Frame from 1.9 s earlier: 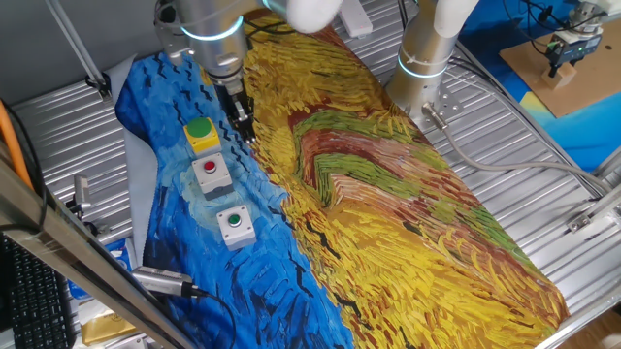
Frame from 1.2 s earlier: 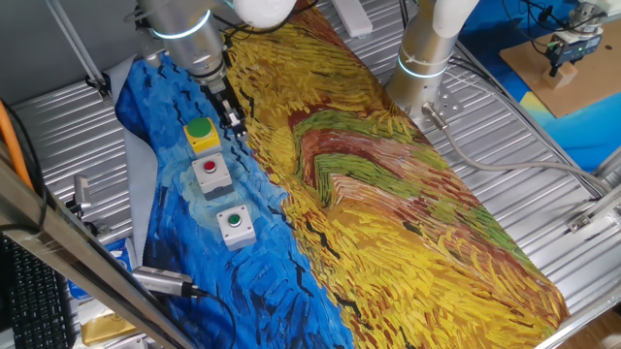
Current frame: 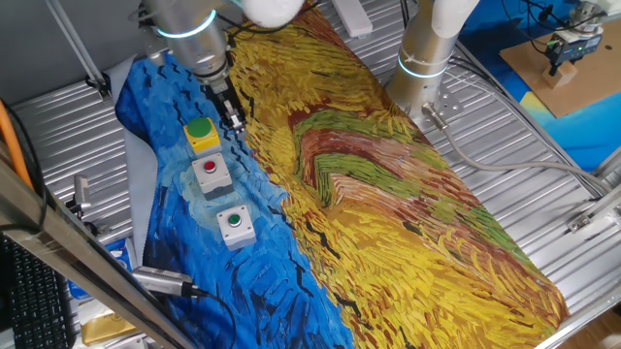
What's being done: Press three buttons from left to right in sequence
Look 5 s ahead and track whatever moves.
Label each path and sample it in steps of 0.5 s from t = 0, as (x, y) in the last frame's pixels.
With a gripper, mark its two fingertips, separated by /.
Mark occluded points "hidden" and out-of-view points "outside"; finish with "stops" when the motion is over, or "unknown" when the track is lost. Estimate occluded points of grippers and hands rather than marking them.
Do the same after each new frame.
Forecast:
gripper: (240, 133)/(240, 133) (236, 128)/(236, 128) (206, 113)/(206, 113) (190, 100)/(190, 100) (199, 104)/(199, 104) (195, 98)/(195, 98) (188, 98)/(188, 98) (182, 78)/(182, 78) (169, 60)/(169, 60) (164, 55)/(164, 55) (166, 56)/(166, 56)

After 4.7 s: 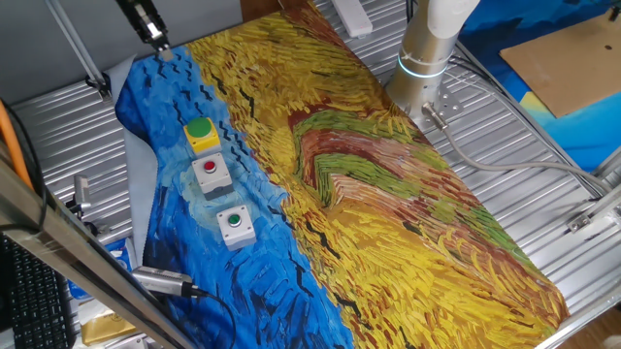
gripper: (167, 56)/(167, 56) (163, 55)/(163, 55) (167, 56)/(167, 56) (166, 56)/(166, 56) (166, 63)/(166, 63) (182, 81)/(182, 81) (189, 95)/(189, 95) (194, 107)/(194, 107) stops

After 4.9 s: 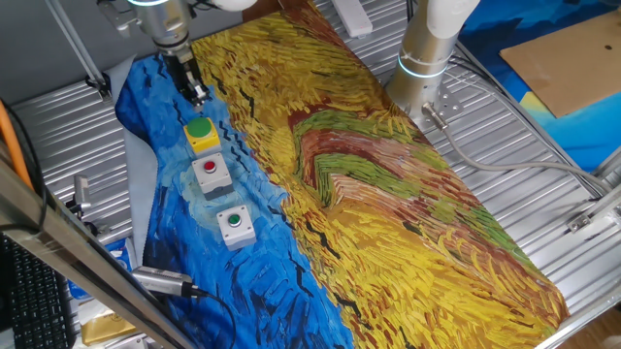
gripper: (197, 108)/(197, 108) (196, 109)/(196, 109) (196, 109)/(196, 109) (198, 115)/(198, 115) (201, 118)/(201, 118) (198, 121)/(198, 121) stops

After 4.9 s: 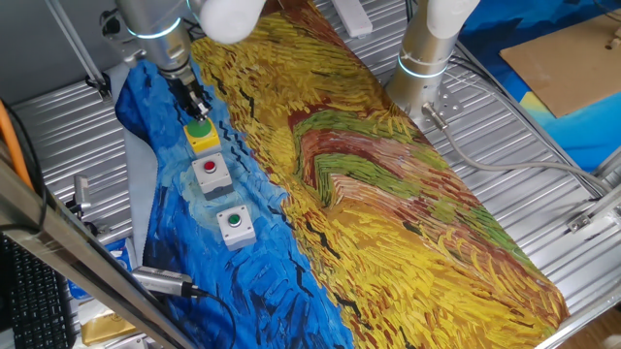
gripper: (199, 122)/(199, 122) (199, 125)/(199, 125) (197, 134)/(197, 134) (202, 140)/(202, 140) (204, 147)/(204, 147) (207, 152)/(207, 152) (210, 162)/(210, 162) stops

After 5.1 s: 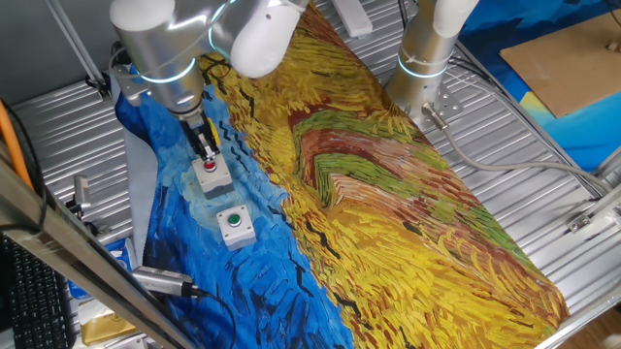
gripper: (208, 160)/(208, 160) (209, 167)/(209, 167) (210, 181)/(210, 181) (217, 198)/(217, 198) (218, 198)/(218, 198) (218, 197)/(218, 197) (219, 196)/(219, 196) (218, 197)/(218, 197) (220, 207)/(220, 207) (222, 217)/(222, 217) (223, 218)/(223, 218)

